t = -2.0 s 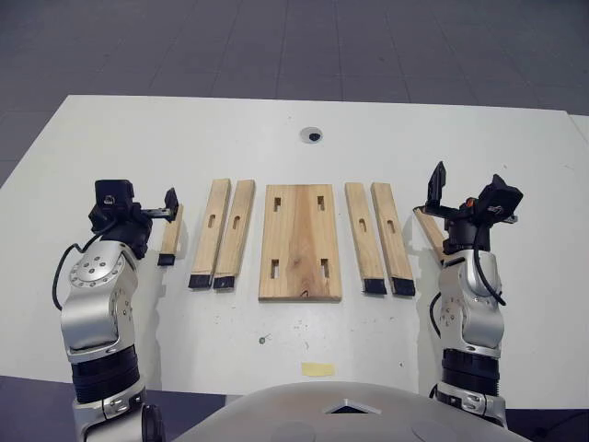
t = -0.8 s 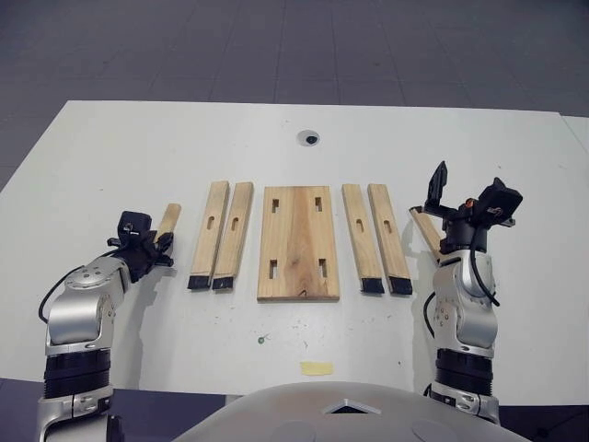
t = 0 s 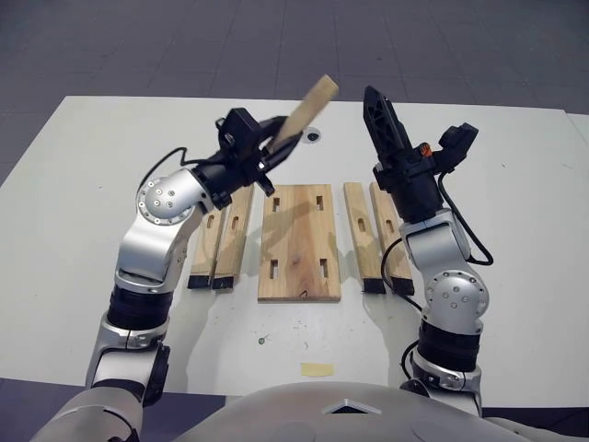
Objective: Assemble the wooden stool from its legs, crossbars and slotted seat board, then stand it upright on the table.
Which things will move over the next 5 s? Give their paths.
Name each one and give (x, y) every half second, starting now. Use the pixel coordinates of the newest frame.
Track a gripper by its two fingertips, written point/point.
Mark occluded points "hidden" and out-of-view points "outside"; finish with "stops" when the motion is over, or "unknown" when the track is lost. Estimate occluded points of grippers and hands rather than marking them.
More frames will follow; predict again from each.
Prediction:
short wooden crossbar: (296, 122) (328, 146) (331, 162) (359, 180) (386, 199) (390, 200) (389, 197) (389, 197) (387, 196) stops
left gripper: (286, 117)/(303, 132) (318, 137)/(331, 157) (320, 158)/(331, 176) (279, 131)/(304, 148) (238, 103)/(276, 120) (224, 97)/(269, 115) (217, 96)/(268, 115) (216, 98)/(269, 117) (219, 101)/(271, 122) (220, 105)/(271, 125) (220, 108)/(271, 128)
right gripper: (369, 87)/(372, 107) (349, 93)/(354, 121) (336, 123)/(343, 140) (367, 146)/(373, 160) (399, 168)/(403, 181) (402, 169)/(407, 180) (397, 165)/(404, 173) (396, 166)/(403, 172) (394, 165)/(402, 171) (394, 166)/(402, 172) (387, 168)/(396, 170)

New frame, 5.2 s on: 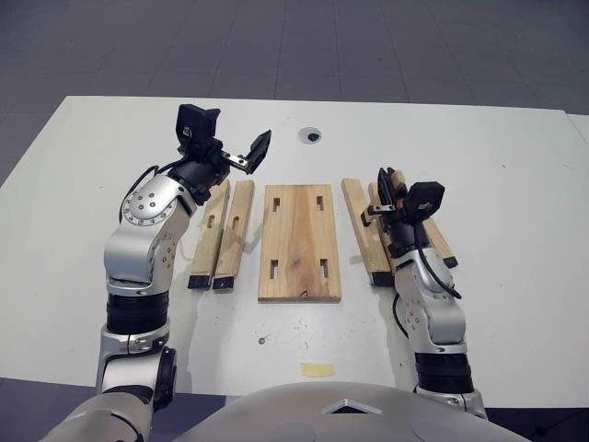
slotted wooden leg 4: (391, 239) (391, 239) (392, 239) (393, 239) (393, 239) (393, 239) (393, 239) (393, 239) (393, 239) (398, 237) (406, 235)
left gripper: (220, 110)/(271, 130) (221, 109)/(272, 131) (221, 108)/(271, 129) (221, 107)/(272, 128) (224, 109)/(275, 129) (225, 112)/(275, 131) (223, 112)/(274, 132) (223, 114)/(274, 134) (219, 118)/(270, 138) (218, 123)/(268, 143) (219, 126)/(268, 146)
right gripper: (382, 168)/(391, 168) (376, 168)/(386, 168) (377, 153)/(399, 150) (375, 88)/(425, 79) (352, 65)/(417, 52) (368, 45)/(435, 39) (335, 122)/(386, 114) (370, 96)/(432, 86) (359, 183)/(411, 172) (346, 251)/(386, 240) (362, 251)/(393, 242)

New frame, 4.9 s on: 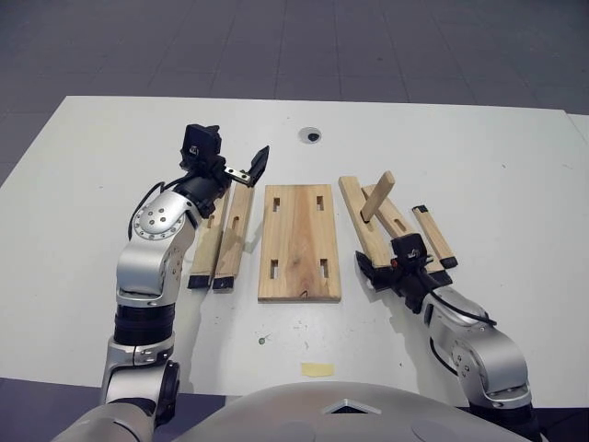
short wooden crossbar: (377, 196) (375, 185) (365, 165) (349, 143) (333, 120) (317, 97) (244, 66) (237, 187) (251, 218) (264, 202) (268, 161)
slotted wooden leg 3: (367, 227) (367, 213) (349, 188) (321, 160) (293, 131) (276, 108) (208, 86) (202, 176) (216, 200) (226, 189) (225, 157)
slotted wooden seat board: (299, 242) (299, 242) (299, 242) (299, 242) (299, 242) (299, 242) (299, 242) (298, 242) (297, 238) (294, 215) (293, 212)
left gripper: (219, 126)/(269, 146) (218, 130)/(266, 147) (228, 118)/(269, 128) (247, 94)/(275, 95) (265, 71)/(281, 63) (241, 39)/(251, 30) (159, 20)/(168, 19) (167, 108)/(176, 103) (194, 139)/(203, 137) (200, 131)/(211, 128) (186, 99)/(198, 92)
right gripper: (356, 251)/(394, 240) (367, 240)/(393, 231) (355, 223)/(380, 214) (332, 206)/(358, 194) (309, 189)/(336, 174) (318, 188)/(350, 171) (353, 223)/(391, 200) (326, 267)/(361, 234) (304, 293)/(328, 248) (304, 255)/(335, 215) (339, 223)/(380, 195)

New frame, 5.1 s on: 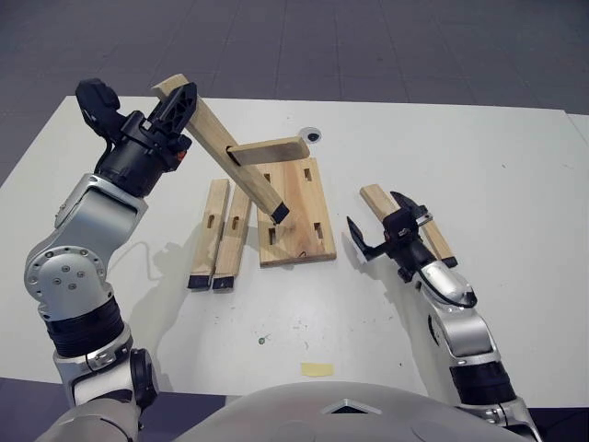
short wooden crossbar: (268, 151) (244, 152) (233, 159) (230, 169) (237, 178) (251, 201) (266, 215) (281, 213) (291, 212) stops
slotted wooden leg 1: (210, 233) (205, 232) (202, 232) (202, 232) (202, 232) (202, 233) (202, 233) (200, 232) (198, 231) stops
slotted wooden leg 2: (234, 234) (227, 233) (223, 232) stops
slotted wooden leg 3: (224, 150) (199, 156) (192, 167) (190, 179) (192, 179) (205, 192) (220, 198) (233, 193) stops
slotted wooden seat board: (293, 212) (285, 213) (281, 214) (281, 214) (281, 214) (281, 218) (286, 221) (295, 220) (298, 216) stops
left gripper: (182, 91)/(194, 84) (155, 100)/(167, 94) (146, 118)/(158, 112) (143, 132)/(155, 126) (148, 131)/(164, 125) (167, 149)/(187, 146) (188, 159)/(211, 158) (210, 136)/(236, 139) (192, 105)/(231, 107) (135, 113)/(185, 111) (164, 204)/(206, 220)
right gripper: (347, 216)/(391, 192) (334, 232)/(375, 206) (329, 240)/(367, 213) (332, 244)/(369, 217) (332, 240)/(371, 214) (332, 234)/(371, 208) (332, 230)/(371, 203) (329, 228)/(367, 201) (325, 228)/(364, 202) (325, 230)/(364, 205) (327, 231)/(367, 207)

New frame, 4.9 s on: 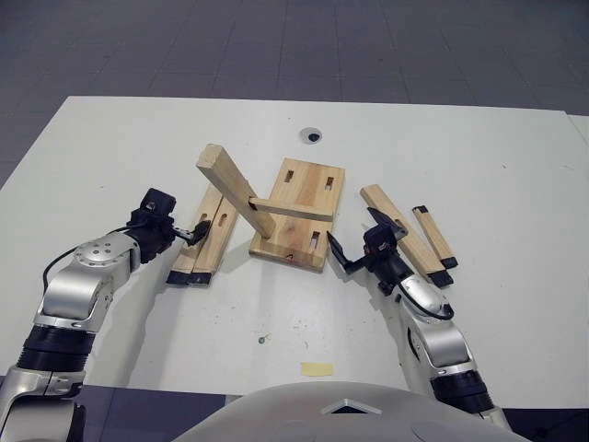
short wooden crossbar: (291, 210) (291, 210) (291, 210) (289, 210) (289, 210) (296, 214) (309, 221) (317, 225) stops
slotted wooden leg 1: (198, 231) (184, 227) (179, 226) (175, 225) (170, 127) (213, 75) (288, 95) (333, 106) (334, 104) (368, 94) (422, 90)
slotted wooden leg 3: (237, 193) (237, 193) (237, 193) (236, 193) (236, 193) (242, 201) (252, 213) (259, 222) stops
left gripper: (168, 206)/(210, 222) (155, 203)/(198, 219) (161, 215)/(202, 230) (159, 226)/(185, 238) (149, 143)/(178, 154) (186, 96)/(216, 110) (256, 114)/(279, 135) (298, 123)/(317, 148) (299, 120)/(318, 147) (256, 90)/(290, 129) (218, 87)/(257, 140)
right gripper: (327, 231)/(367, 207) (327, 230)/(368, 206) (326, 230)/(366, 206) (324, 229)/(366, 206) (353, 183)/(403, 167) (367, 121)/(408, 119) (357, 70)/(377, 84) (349, 45)/(357, 66) (347, 56)/(355, 72) (390, 50)/(395, 66) (449, 49)/(452, 66)

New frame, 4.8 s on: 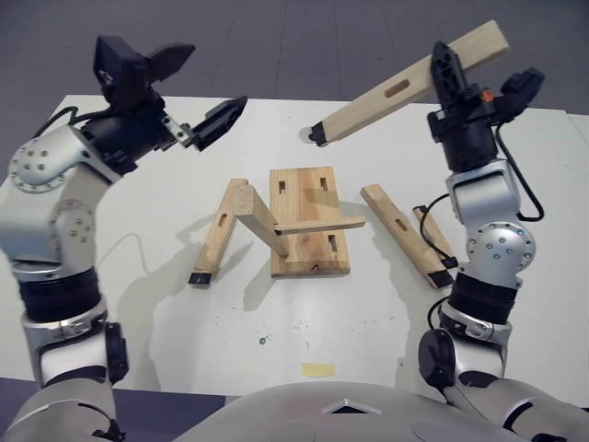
short wooden crossbar: (319, 225) (319, 225) (329, 214) (336, 197) (333, 180) (330, 170) (332, 170) (335, 169) (331, 174) (326, 180) (330, 179)
slotted wooden leg 1: (410, 84) (438, 98) (436, 121) (415, 138) (390, 141) (371, 144) (370, 141) (374, 139) (369, 146) (366, 152) (368, 150)
slotted wooden leg 3: (261, 223) (261, 223) (273, 216) (285, 204) (287, 192) (289, 184) (292, 183) (294, 183) (289, 186) (283, 191) (286, 191)
slotted wooden seat board: (306, 221) (306, 221) (311, 213) (312, 202) (305, 192) (301, 186) (304, 184) (308, 182) (302, 187) (296, 194) (300, 194)
left gripper: (194, 47)/(247, 97) (254, 147)/(274, 204) (285, 181)/(293, 226) (294, 177)/(303, 207) (293, 163)/(305, 189) (293, 154)/(307, 178) (296, 154)/(309, 179) (297, 155)/(311, 180) (295, 151)/(314, 185) (287, 141)/(315, 190) (287, 139)/(318, 191)
right gripper: (439, 42)/(442, 59) (465, 60)/(467, 75) (454, 85)/(461, 97) (423, 106)/(437, 114) (389, 115)/(409, 120) (363, 122)/(387, 124) (358, 121)/(384, 120) (360, 119)/(388, 118) (357, 125)/(385, 126) (355, 131)/(382, 132) (354, 132)/(381, 131)

